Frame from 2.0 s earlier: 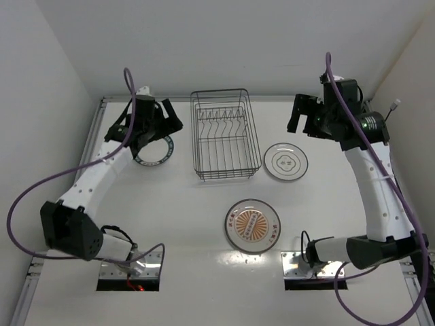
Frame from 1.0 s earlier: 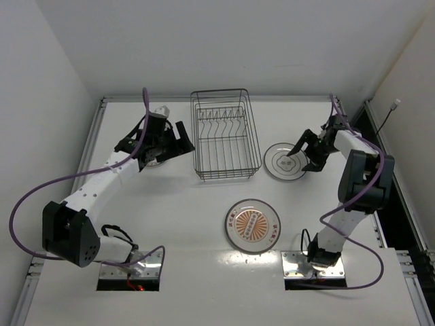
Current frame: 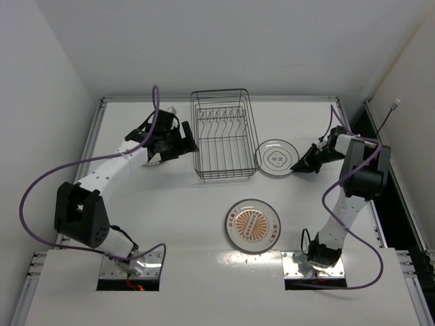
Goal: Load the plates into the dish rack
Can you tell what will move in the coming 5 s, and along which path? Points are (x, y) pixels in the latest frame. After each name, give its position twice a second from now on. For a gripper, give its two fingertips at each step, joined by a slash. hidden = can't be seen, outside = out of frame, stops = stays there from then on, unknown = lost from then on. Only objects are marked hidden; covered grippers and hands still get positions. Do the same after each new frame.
white plate with thin black rim: (277, 158) (283, 143) (285, 118) (265, 97) (249, 102) (252, 100) (252, 100) (255, 99) (247, 101) stops
robot's left gripper: (181, 155)/(198, 149) (171, 157)/(189, 149) (171, 152)/(188, 144) (175, 147)/(192, 139) (172, 150)/(190, 143) (170, 150)/(187, 143) (171, 150)/(188, 143) (170, 150)/(188, 143) (168, 150)/(186, 143) (166, 154)/(183, 147) (166, 153)/(183, 146)
robot's right gripper: (292, 169)/(292, 170) (304, 149)/(304, 149) (304, 132)/(304, 132) (271, 104)/(271, 104) (263, 102)/(263, 102) (266, 99)/(266, 99) (267, 99)/(267, 99) (268, 97)/(268, 97) (261, 98)/(261, 98) stops

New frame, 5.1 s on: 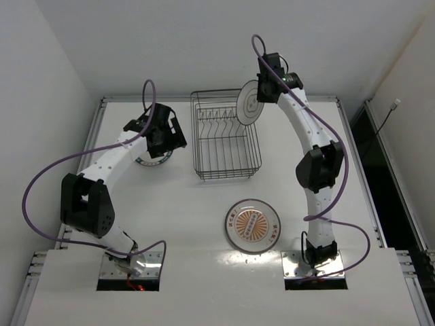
white plate with thin black rim: (250, 103) (255, 102) (253, 105) (247, 111) (242, 116) stops
plate with orange sunburst pattern: (252, 225) (252, 225) (252, 225) (252, 225) (252, 225) (252, 225) (251, 223) (251, 209) (266, 162) (252, 101) (243, 107)
robot's left gripper: (166, 153)/(184, 146) (166, 152)/(184, 144) (165, 151)/(183, 144) (161, 157)/(179, 149) (159, 161)/(177, 154) (161, 164)/(180, 158) (169, 167)/(191, 166) (161, 165)/(184, 164) (159, 164)/(182, 162) (158, 166)/(181, 164) (152, 168)/(177, 166)
robot's right gripper: (264, 99)/(264, 99) (269, 99)/(269, 99) (266, 100)/(266, 100) (250, 108)/(251, 108) (261, 118)/(278, 119) (279, 207)/(295, 211) (269, 226)/(274, 228) (273, 209)/(273, 210) (299, 159)/(299, 159) (267, 102)/(267, 102) (254, 103)/(254, 103)

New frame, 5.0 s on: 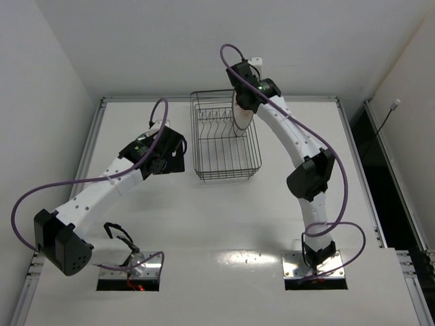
plate with orange sunburst pattern: (243, 107) (237, 112) stops
white plate with teal rim: (153, 148) (153, 148) (153, 148) (153, 148) (153, 148) (142, 149) (164, 139) (183, 109) (224, 84) (228, 103) (225, 115)
robot's left gripper: (153, 168)/(177, 166) (150, 167)/(175, 166) (144, 165)/(169, 164) (155, 169)/(176, 171) (156, 152)/(175, 154) (160, 150)/(160, 150) (171, 129)/(172, 129) (181, 96)/(181, 96) (223, 72)/(223, 72) (226, 88)/(226, 88) (225, 103)/(225, 103)
robot's right gripper: (254, 103)/(254, 103) (245, 108)/(245, 108) (241, 118)/(250, 117) (269, 90)/(288, 90) (255, 108)/(271, 106) (261, 108)/(277, 106) (262, 107)/(277, 106) (266, 110)/(280, 110) (272, 111)/(286, 110) (277, 111)/(292, 110) (280, 110)/(295, 110)

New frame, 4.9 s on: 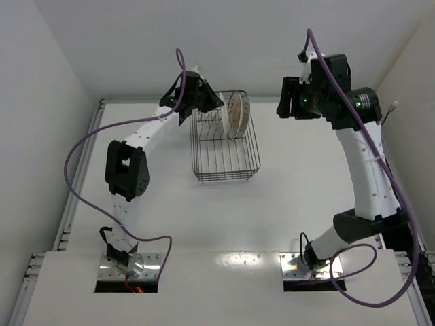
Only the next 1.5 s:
robot's left gripper: (225, 101)/(225, 101) (219, 110)/(236, 102) (202, 82)/(218, 75) (148, 132)/(172, 128)
robot's right gripper: (280, 110)/(294, 110) (277, 110)/(304, 110) (283, 111)/(312, 113) (288, 128)/(317, 130)

